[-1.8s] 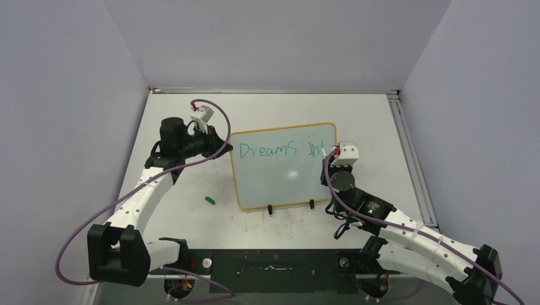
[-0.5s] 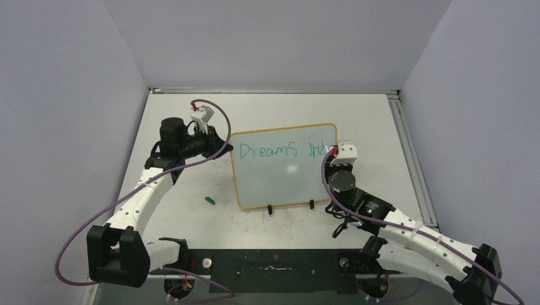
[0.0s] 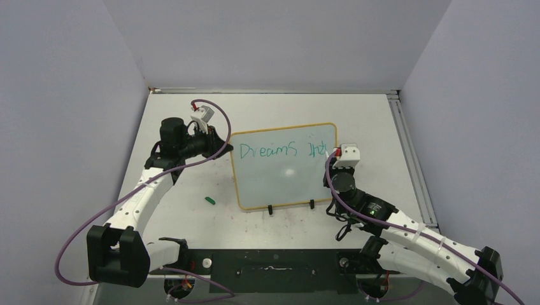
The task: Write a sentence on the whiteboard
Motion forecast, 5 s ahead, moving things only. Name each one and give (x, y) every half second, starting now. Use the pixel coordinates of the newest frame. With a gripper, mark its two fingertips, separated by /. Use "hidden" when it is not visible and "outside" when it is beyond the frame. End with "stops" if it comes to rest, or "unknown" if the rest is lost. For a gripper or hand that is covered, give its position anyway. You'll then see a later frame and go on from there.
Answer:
white marker pen: (329, 162) (330, 161) (324, 161) (318, 160) (310, 162) (274, 183) (256, 192) (255, 189) (256, 190) (257, 192) (259, 188)
robot's right gripper: (328, 162)/(332, 162) (331, 162)/(334, 162) (328, 156)/(332, 156) (331, 156)/(335, 156) (298, 168)/(302, 166) (265, 190)/(268, 187) (255, 193)/(258, 191) (255, 191)/(258, 188) (258, 191)/(261, 189) (258, 195)/(261, 193) (259, 188)/(262, 187)

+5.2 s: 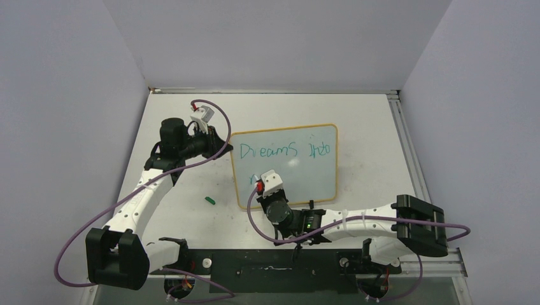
white marker pen: (261, 185) (265, 188) (263, 191) (267, 189) (266, 190) (264, 192) (270, 188) stops
robot's right gripper: (261, 186)/(264, 184) (265, 190)/(268, 188) (264, 192)/(267, 190) (269, 189)/(273, 187) (265, 190)/(269, 188) (266, 194)/(270, 192) (273, 189)/(276, 187) (275, 185)/(278, 183) (272, 189)/(275, 187) (274, 191)/(278, 189) (274, 185)/(278, 183)

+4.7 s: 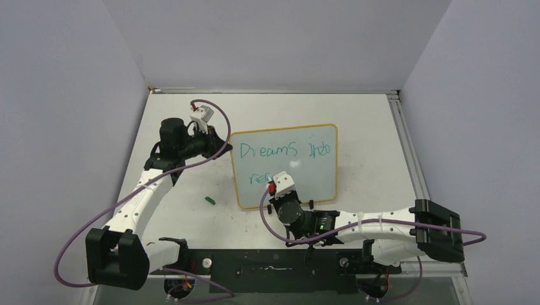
white marker pen: (273, 186) (273, 185) (276, 188) (282, 176) (280, 183) (280, 188) (281, 181) (281, 179) (281, 180) (282, 184) (283, 184)
robot's right gripper: (274, 187)/(278, 186) (274, 186)/(278, 184) (278, 189)/(281, 187) (282, 178)/(286, 176) (280, 184)/(284, 183) (284, 192)/(287, 190) (280, 183)/(283, 181) (280, 180)/(284, 178) (281, 183)/(284, 181) (281, 189)/(285, 188) (285, 189)/(288, 188)

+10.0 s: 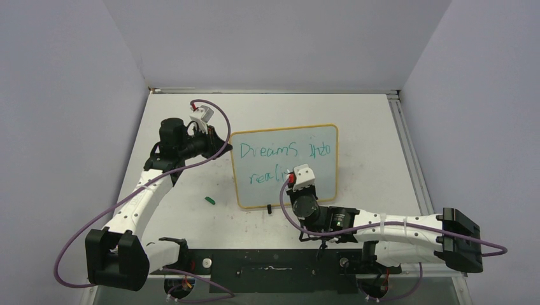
white marker pen: (291, 179) (292, 184) (294, 184) (295, 182) (298, 182) (298, 182) (296, 183) (295, 193) (299, 188) (303, 184) (307, 171)
robot's right gripper: (292, 181)/(295, 179) (292, 186)/(295, 185) (295, 189)/(299, 188) (295, 183)/(299, 182) (299, 190)/(302, 189) (300, 183)/(304, 182) (299, 188)/(302, 187) (296, 199)/(299, 198) (302, 191)/(306, 190) (306, 188)/(310, 188) (309, 178)/(312, 177)

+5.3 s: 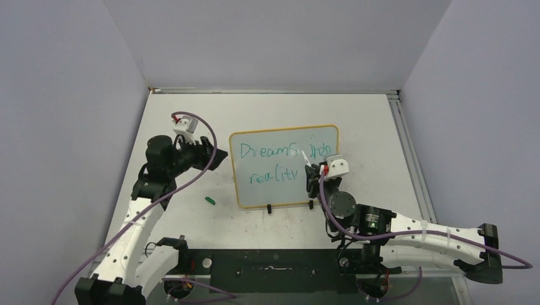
white marker pen: (309, 163) (308, 161) (312, 163) (316, 164) (319, 165) (320, 166) (291, 188) (271, 203) (285, 189) (294, 183) (297, 182)
green marker cap: (210, 201) (210, 201) (210, 201) (211, 199) (212, 199) (213, 199) hidden hidden hidden hidden (148, 223)
robot's left gripper: (214, 149)/(226, 152) (201, 190)/(208, 185) (202, 199)/(206, 195) (206, 201)/(211, 197) (204, 198)/(210, 194) (208, 195)/(210, 194) (211, 183)/(212, 181) (209, 186)/(214, 181) (159, 198)/(169, 178) (141, 226)/(144, 208) (142, 230)/(143, 220)
robot's right gripper: (308, 165)/(312, 164) (304, 163)/(308, 162) (311, 164)/(314, 163) (317, 164)/(321, 163) (318, 167)/(322, 166) (318, 168)/(321, 167) (290, 186)/(293, 184) (266, 207)/(269, 204) (285, 188)/(288, 186) (294, 183)/(297, 181) (296, 182)/(300, 180)

